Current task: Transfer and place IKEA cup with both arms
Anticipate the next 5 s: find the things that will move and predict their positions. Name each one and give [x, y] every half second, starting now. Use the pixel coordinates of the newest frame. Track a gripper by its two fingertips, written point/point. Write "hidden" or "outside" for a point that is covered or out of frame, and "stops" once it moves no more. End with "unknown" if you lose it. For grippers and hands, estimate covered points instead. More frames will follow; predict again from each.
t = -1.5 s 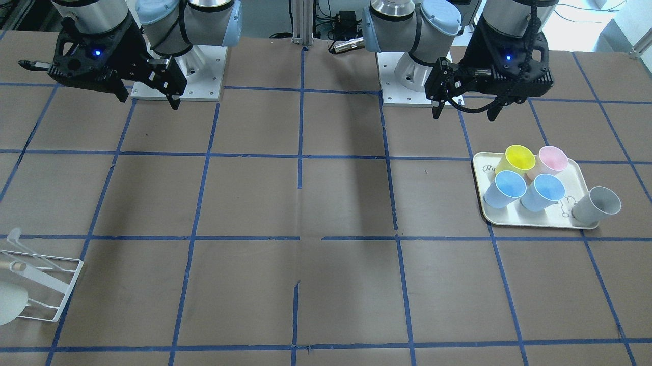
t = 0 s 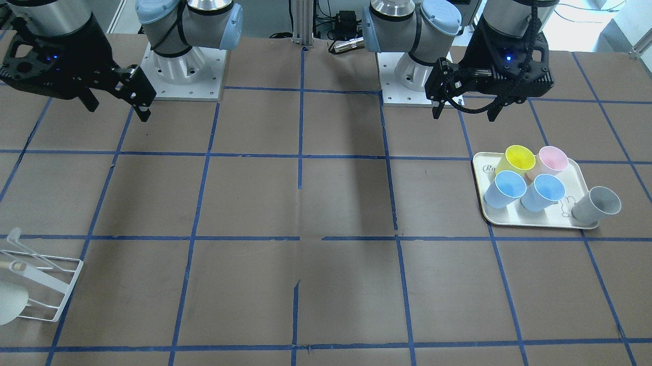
robot's right gripper: [142, 120]/[95, 111] [49, 164]/outside outside outside outside [2, 281]/outside [7, 282]/outside [10, 282]/outside [9, 284]/outside [3, 285]/outside outside

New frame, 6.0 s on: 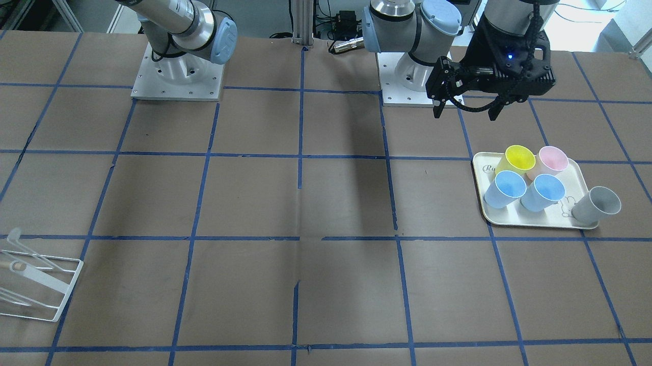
white plastic cup: hidden hidden [81, 220] [157, 182] [254, 133] [330, 94] [347, 82] [365, 70] [380, 60] [384, 59] [384, 57]
robot's left gripper: [488, 117]/[438, 115] [489, 117]/[439, 114] [493, 117]/[444, 114] [475, 108]/[431, 101] [444, 97]/[415, 73] [423, 63]/outside [421, 70]/outside [405, 81]/[411, 13] [383, 63]/outside [375, 51]/[379, 4] [374, 31]/[374, 28]
robot's right gripper: outside outside [47, 210]/[19, 219] [192, 165]/[170, 171] [269, 112]/[252, 112] [317, 82]/[299, 77] [344, 64]/[324, 58] [350, 56]/[330, 49] [367, 51]/[345, 45] stops

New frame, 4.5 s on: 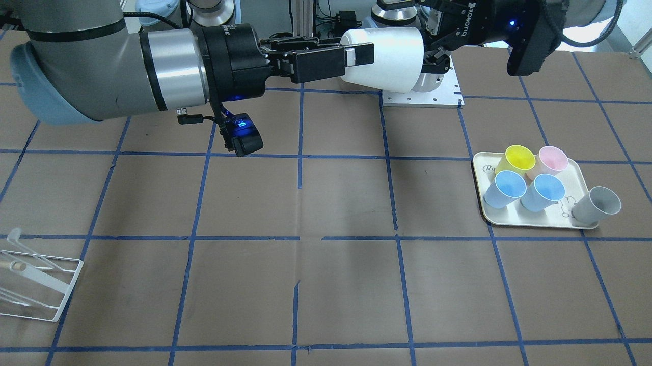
white plastic cup: [384, 59] [384, 57] [385, 61] [406, 85] [486, 125] [556, 152] [596, 147] [619, 146] [606, 156] [593, 165] [586, 166]
robot's left gripper: [376, 52]/[380, 2] [374, 31]/[374, 28] [374, 29]/[374, 26] [386, 72]/[385, 69] [458, 135]/[457, 134] [545, 149]/[543, 149] [588, 142]/[587, 142] [606, 144]/[605, 143] [594, 156]/[593, 156] [580, 160]/[579, 160] [572, 163]/[567, 161]
robot's right gripper: [368, 50]/[346, 44] [368, 51]/[347, 44] [357, 58]/[329, 47] [264, 73]/[245, 60] [185, 115]/[157, 104] [125, 172]/[79, 158] [114, 222]/[62, 207] [135, 214]/[83, 198] [155, 129]/[107, 114] [175, 117]/[129, 106] [178, 135]/[133, 125]

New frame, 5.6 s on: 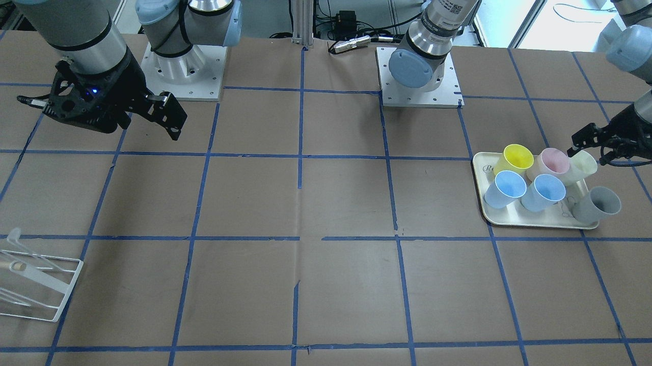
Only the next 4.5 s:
robot's left gripper: [598, 162]/[569, 155] [624, 154]/[591, 145] [616, 151]/[575, 142] [536, 131]/[489, 123] [477, 113]/[428, 109] [482, 112]/[432, 109] [483, 115]/[434, 114] stops
robot's right gripper: [176, 136]/[131, 126] [177, 136]/[132, 126] [178, 137]/[133, 128] [178, 137]/[133, 128] [178, 138]/[133, 128] [178, 137]/[133, 128] [174, 128]/[128, 119] [172, 124]/[126, 115] stops

